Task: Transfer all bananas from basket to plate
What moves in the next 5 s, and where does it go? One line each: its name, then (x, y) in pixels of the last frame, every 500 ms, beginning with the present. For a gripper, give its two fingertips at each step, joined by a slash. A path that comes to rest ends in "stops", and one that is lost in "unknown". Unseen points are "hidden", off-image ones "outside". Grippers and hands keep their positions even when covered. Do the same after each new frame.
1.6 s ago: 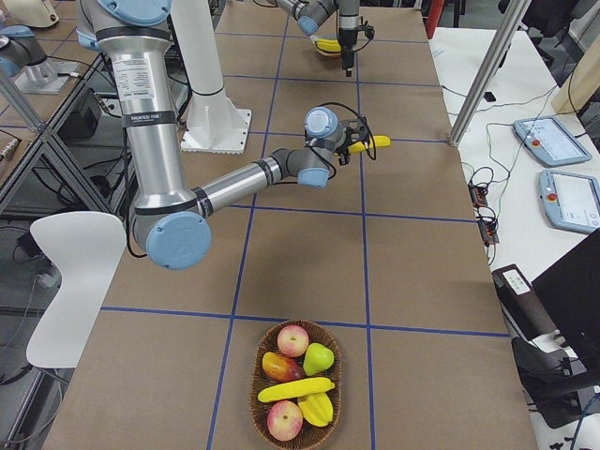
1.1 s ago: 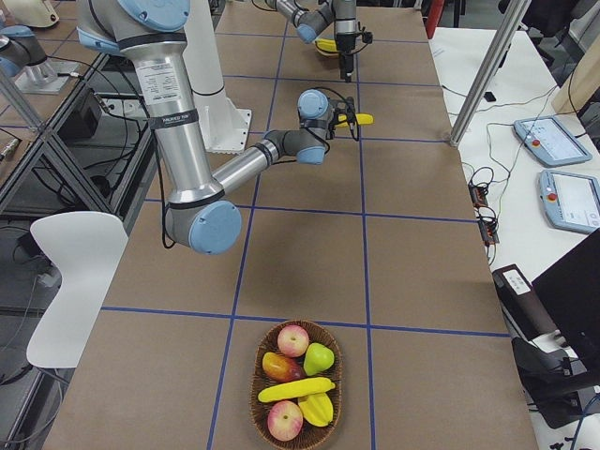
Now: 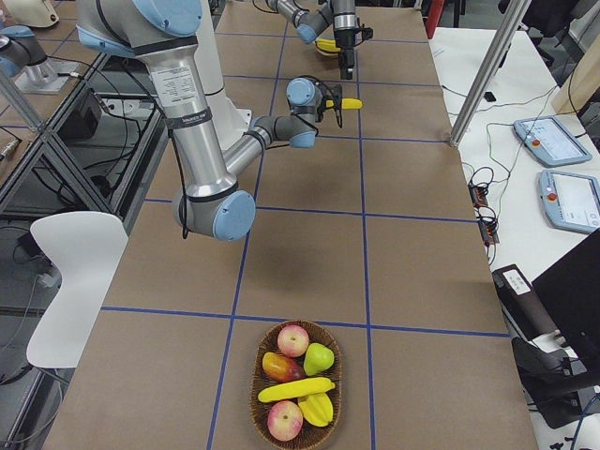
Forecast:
yellow banana: (343, 103) (339, 99) (335, 96) (333, 93) (332, 93) (332, 93) (333, 84) (334, 66) (335, 48) (332, 44) (333, 42)
robot's left gripper: (344, 80)/(349, 80) (342, 84)/(348, 83) (340, 93)/(347, 90) (339, 94)/(346, 90) (335, 98)/(340, 96) (335, 100)/(338, 98) (337, 98)/(340, 98) (344, 80)/(346, 82) (339, 53)/(339, 59) (333, 47)/(333, 53) (336, 43)/(336, 50)
robot's right gripper: (323, 99)/(323, 109) (317, 93)/(317, 103) (314, 91)/(314, 100) (312, 90)/(313, 99) (312, 89)/(312, 98) (311, 86)/(312, 100) (313, 91)/(314, 115) (322, 110)/(322, 133) (325, 122)/(325, 145) stops

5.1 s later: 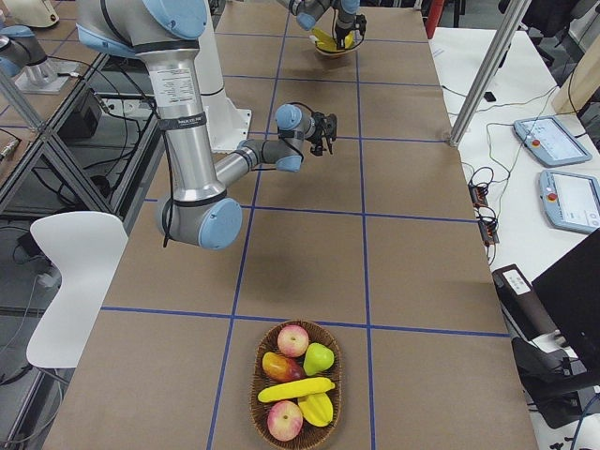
robot's left gripper: (337, 42)/(337, 49) (338, 41)/(339, 48) (338, 41)/(339, 48) (340, 39)/(340, 47) (341, 39)/(342, 46) (343, 39)/(343, 46) (343, 33)/(345, 49) (348, 34)/(349, 50) (349, 42)/(351, 56) stops
robot's right gripper: (325, 126)/(325, 148) (325, 126)/(325, 148) (326, 125)/(325, 147) (327, 124)/(326, 147) (326, 125)/(326, 148) (326, 125)/(325, 147) (326, 124)/(325, 147) (330, 124)/(329, 147) (339, 159)/(339, 183) (341, 214)/(340, 240) (322, 306)/(321, 339)

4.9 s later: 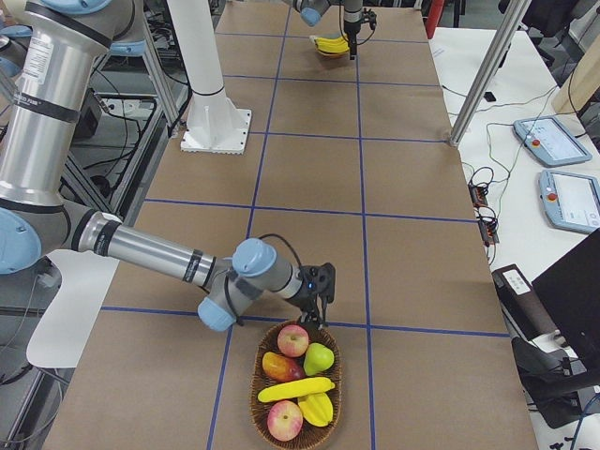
yellow banana: (296, 389) (296, 389) (296, 389) (296, 387) (308, 373) (324, 344) (348, 283) (371, 222) (382, 171) (366, 143) (354, 123)
robot's left gripper: (349, 47)/(351, 59) (349, 47)/(351, 59) (349, 48)/(351, 60) (348, 48)/(351, 61) (348, 49)/(350, 62) (348, 57)/(350, 68) (352, 65)/(353, 74) (351, 80)/(351, 86) (345, 95)/(344, 97) (335, 103)/(333, 101) (329, 108)/(326, 105)
robot's right gripper: (326, 296)/(324, 329) (302, 348)/(302, 384) (300, 363)/(300, 400) (300, 374)/(301, 398) (305, 375)/(306, 391) (323, 345)/(324, 361) (349, 294)/(350, 309) (377, 220)/(378, 233) (385, 159)/(384, 170) (370, 131)/(369, 141) (357, 115)/(356, 125)

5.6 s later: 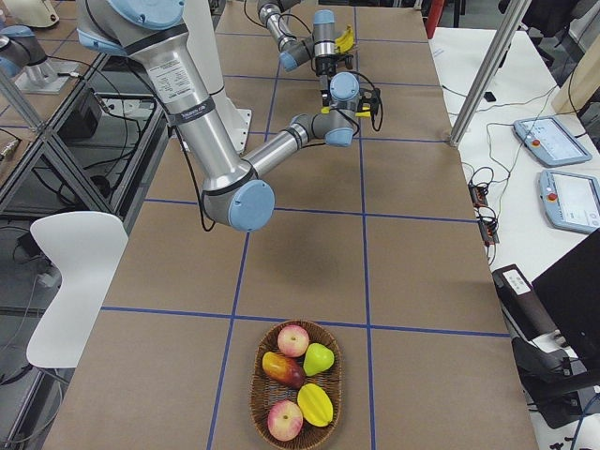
yellow banana: (346, 112) (343, 110) (340, 108) (338, 106) (338, 106) (341, 96) (348, 69) (347, 42) (344, 28) (340, 25) (336, 22)
robot's left gripper: (330, 109)/(326, 106) (329, 110)/(326, 106) (330, 110)/(326, 107) (329, 112)/(327, 111) (328, 113)/(327, 112) (335, 101)/(335, 102) (341, 71)/(340, 74) (338, 40)/(337, 45) (330, 24)/(328, 31) (328, 19)/(327, 25) (326, 17)/(324, 24)
robot's right gripper: (352, 107)/(351, 117) (348, 102)/(347, 112) (345, 101)/(344, 111) (343, 100)/(342, 110) (340, 89)/(338, 113) (349, 103)/(346, 127) (350, 116)/(347, 140) (345, 123)/(342, 147) stops

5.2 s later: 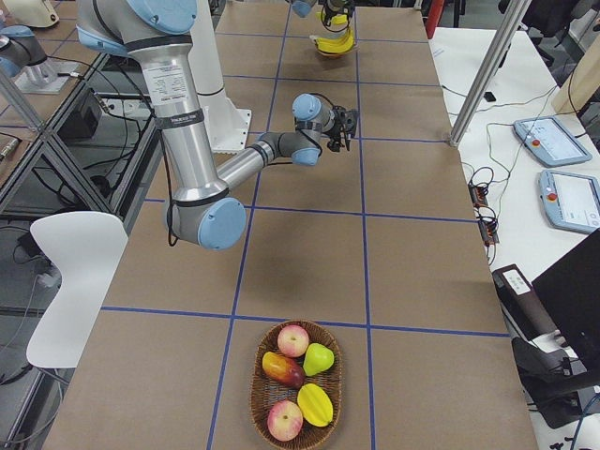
yellow banana: (335, 21) (335, 23) (335, 26) (333, 32) stops
robot's left gripper: (325, 17)/(323, 23) (324, 19)/(323, 26) (326, 21)/(325, 28) (325, 25)/(323, 31) (323, 27)/(322, 33) (325, 21)/(322, 37) (325, 14)/(320, 31) (328, 22)/(324, 37) (337, 23)/(335, 36) (350, 18)/(346, 29) (357, 10)/(353, 19)
robot's right gripper: (346, 122)/(343, 145) (346, 122)/(342, 145) (345, 123)/(342, 146) (345, 123)/(341, 146) (344, 123)/(341, 146) (344, 122)/(341, 145) (343, 122)/(340, 145) (349, 124)/(346, 147) (366, 146)/(366, 170) (374, 182)/(378, 207) (363, 223)/(368, 251)

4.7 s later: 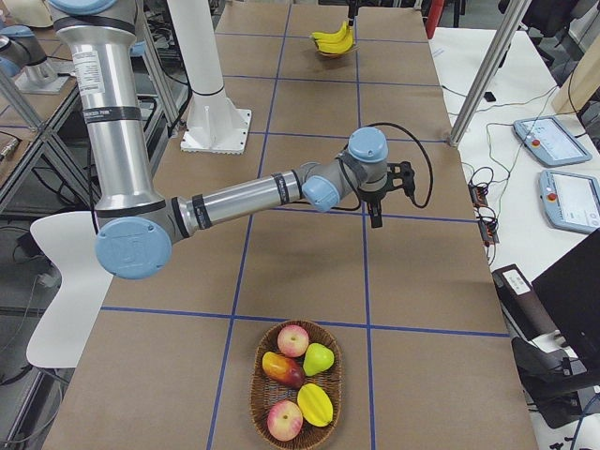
robot's left gripper: (354, 16)/(350, 25) (356, 8)/(353, 16) (351, 7)/(349, 14) (348, 7)/(346, 14) (346, 6)/(345, 14) stops
robot's right gripper: (372, 197)/(376, 224) (359, 230)/(365, 259) (352, 235)/(358, 265) (350, 234)/(356, 263) (347, 232)/(355, 260) (344, 241)/(353, 269) (342, 243)/(351, 273) stops

